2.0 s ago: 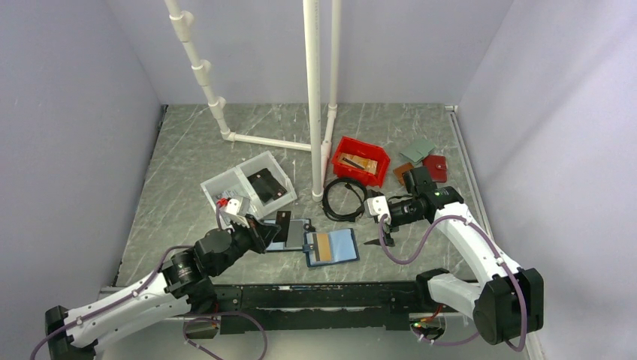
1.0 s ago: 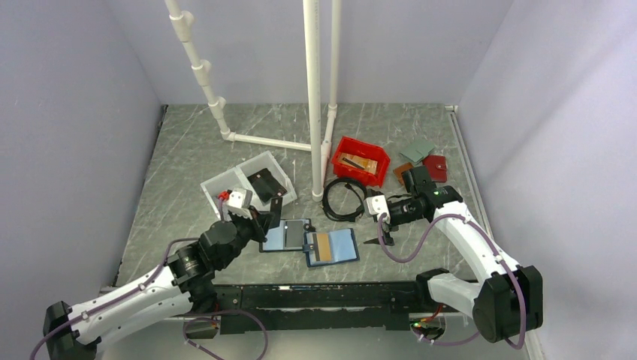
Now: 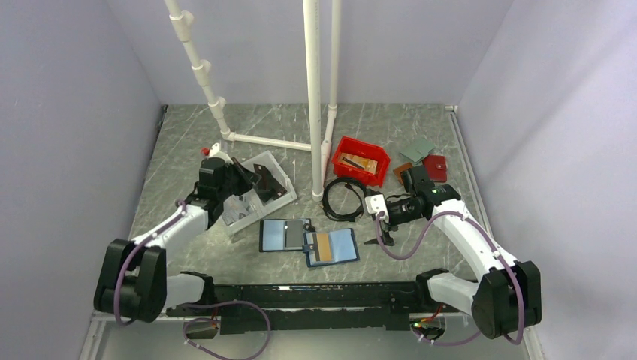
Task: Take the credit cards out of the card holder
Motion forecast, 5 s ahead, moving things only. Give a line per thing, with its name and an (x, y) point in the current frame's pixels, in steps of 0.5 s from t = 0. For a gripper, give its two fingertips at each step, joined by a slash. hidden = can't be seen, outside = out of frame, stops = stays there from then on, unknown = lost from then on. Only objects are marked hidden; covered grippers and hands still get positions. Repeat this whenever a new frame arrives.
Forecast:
robot's left gripper: (259, 177)/(259, 177) (255, 175)/(265, 169) (246, 169)/(264, 161) (269, 204)/(280, 197) (296, 241)/(309, 242) (309, 243)/(322, 245) (313, 240)/(323, 241) (311, 242)/(319, 243) stops
robot's right gripper: (365, 242)/(357, 211) (365, 243)/(357, 212) (365, 244)/(358, 213) (364, 243)/(357, 213) (360, 239)/(356, 210) (352, 243)/(348, 214) (349, 244)/(345, 218) (342, 239)/(341, 234) (337, 245)/(336, 243) stops

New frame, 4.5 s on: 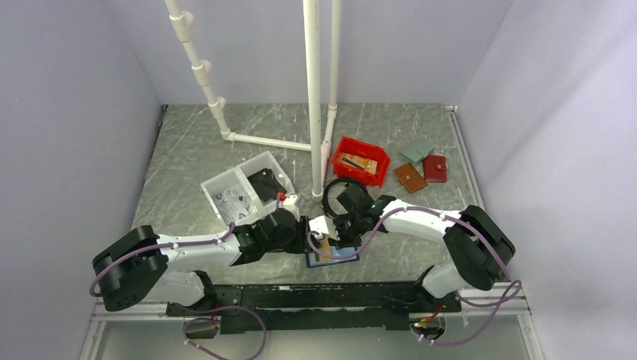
blue card holder with gold card: (331, 248) (331, 248) (331, 248) (331, 248) (334, 249) (337, 251) (339, 252) (337, 250) (331, 246) (324, 236) (325, 230)
robot's left gripper: (310, 244)/(319, 244) (306, 242)/(319, 242) (309, 237)/(318, 237) (308, 242)/(316, 242) (315, 244)/(323, 243) (322, 246)/(322, 246) (323, 245)/(326, 245) (331, 243)/(333, 242) (322, 243)/(322, 243) (318, 231)/(318, 231) (318, 227)/(318, 227)
robot's right gripper: (336, 249)/(336, 246) (336, 247)/(336, 245) (336, 246)/(335, 244) (336, 246)/(335, 244) (336, 247)/(335, 244) (340, 248)/(339, 246) (341, 248)/(341, 246) (337, 248)/(336, 245) (336, 243)/(335, 233) (330, 238)/(329, 226) (330, 232)/(327, 225)

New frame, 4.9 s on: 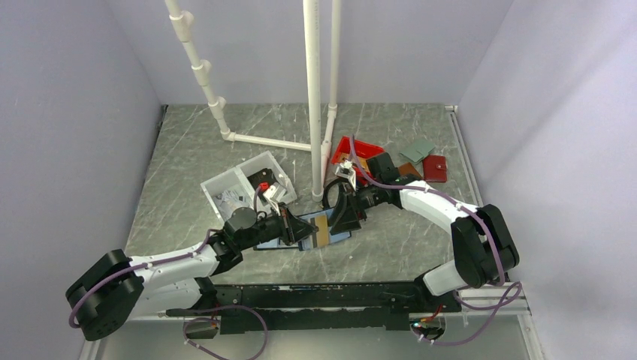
blue card holder with gold card: (324, 230) (327, 229) (328, 229) (329, 230) (332, 222) (332, 220) stops
robot's right gripper: (330, 232)/(327, 225) (330, 229)/(327, 224) (330, 229)/(328, 226) (329, 225)/(329, 224) (328, 229)/(328, 229) (330, 225)/(331, 223) stops

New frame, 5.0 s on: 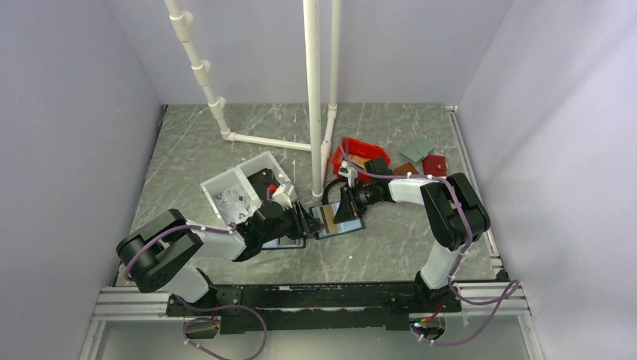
robot's left gripper: (317, 227)/(323, 225) (319, 225)/(325, 224) (321, 227)/(326, 226) (323, 227)/(327, 226) (323, 227)/(323, 227) (324, 224)/(325, 224) (325, 221)/(327, 221) (327, 216)/(329, 215) stops

